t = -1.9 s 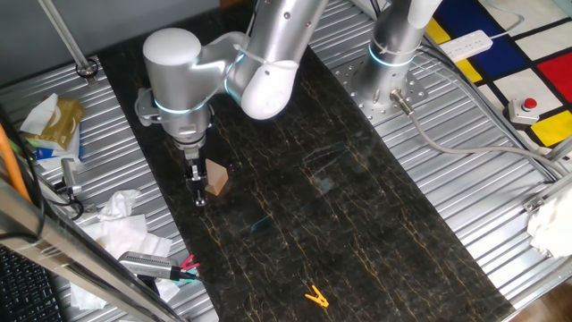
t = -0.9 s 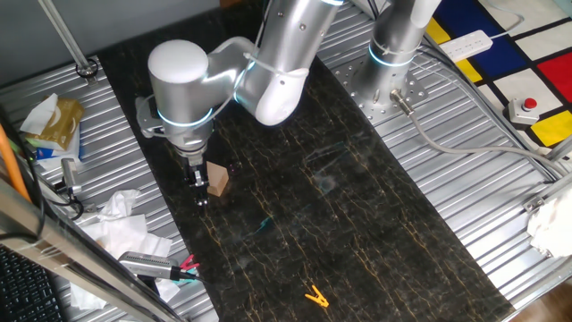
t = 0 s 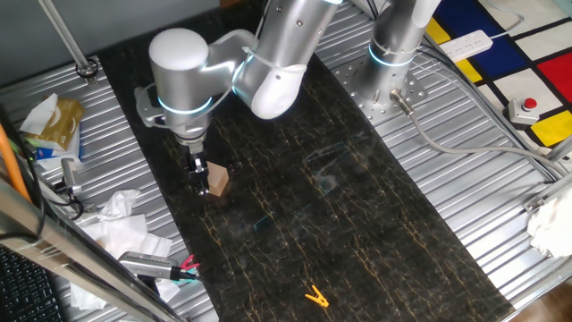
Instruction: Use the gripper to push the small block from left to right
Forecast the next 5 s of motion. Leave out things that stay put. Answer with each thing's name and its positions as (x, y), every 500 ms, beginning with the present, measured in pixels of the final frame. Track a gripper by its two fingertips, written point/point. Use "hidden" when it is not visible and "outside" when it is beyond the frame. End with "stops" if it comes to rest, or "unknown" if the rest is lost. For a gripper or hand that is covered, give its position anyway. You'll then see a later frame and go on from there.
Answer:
gripper: (201, 193)/(190, 163) (201, 191)/(193, 162) (203, 195)/(196, 167) (204, 197)/(198, 168) (205, 202)/(200, 173) (205, 207)/(201, 177) (206, 207)/(201, 177) (207, 207)/(199, 177) (207, 205)/(198, 174) (208, 201)/(199, 170) (209, 199)/(200, 169)

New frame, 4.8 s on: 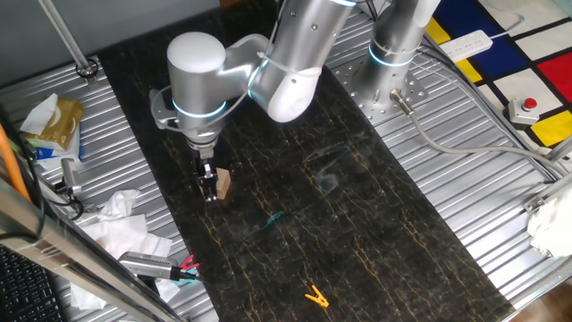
small wooden block: (215, 182) (215, 182) (216, 182) (217, 184) (219, 186) (220, 188) stops
gripper: (209, 199)/(200, 169) (208, 200)/(201, 170) (209, 200)/(202, 171) (210, 203)/(204, 173) (211, 206)/(206, 176) (212, 211)/(207, 180) (212, 212)/(207, 182) (214, 213)/(206, 182) (216, 209)/(206, 177) (217, 206)/(208, 175) (219, 208)/(212, 177)

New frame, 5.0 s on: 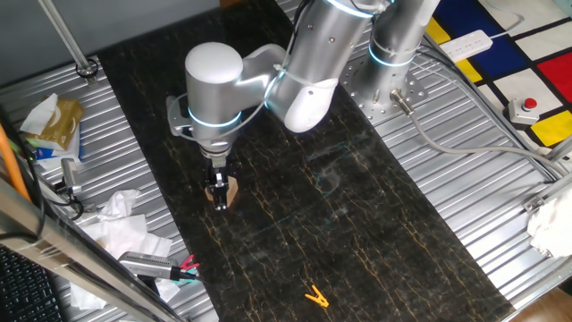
small wooden block: (222, 191) (223, 195) (224, 197) (226, 201) (227, 205) (229, 209) (230, 213) stops
gripper: (219, 208)/(212, 177) (220, 212)/(215, 181) (221, 214)/(216, 183) (223, 217)/(217, 185) (227, 220)/(221, 188) (229, 225)/(223, 192) (229, 230)/(223, 197) stops

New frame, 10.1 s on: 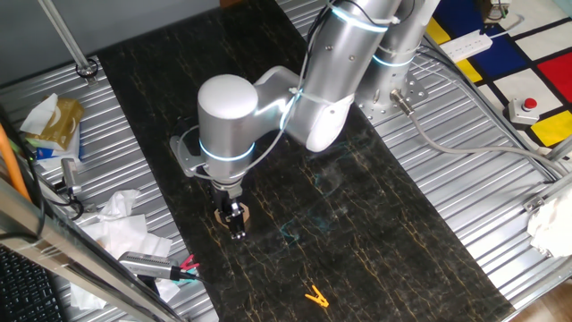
small wooden block: (232, 216) (232, 216) (235, 219) (239, 222) (242, 224) (246, 226) (249, 228) (253, 230) (256, 232) stops
gripper: (235, 236)/(217, 205) (235, 239)/(219, 209) (236, 247)/(222, 216) (237, 252)/(224, 220) (238, 255)/(225, 223) (239, 260)/(228, 227) (241, 266)/(231, 232) (243, 270)/(233, 235) (245, 274)/(236, 239) (246, 279)/(239, 244) (247, 284)/(240, 248)

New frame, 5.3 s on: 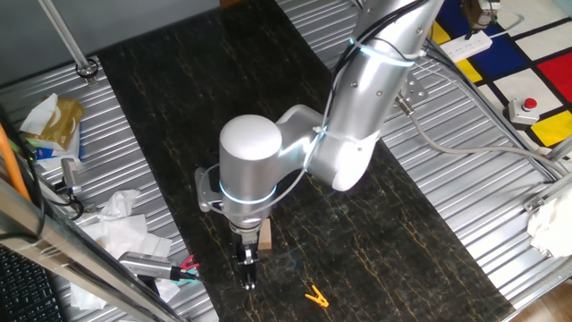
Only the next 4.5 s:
gripper: (247, 284)/(239, 248) (245, 278)/(235, 242) (243, 266)/(231, 232) (245, 258)/(233, 225) (245, 258)/(235, 226) (246, 264)/(238, 231) (248, 268)/(241, 234) (250, 270)/(242, 236) (251, 271)/(244, 237) (252, 274)/(245, 240)

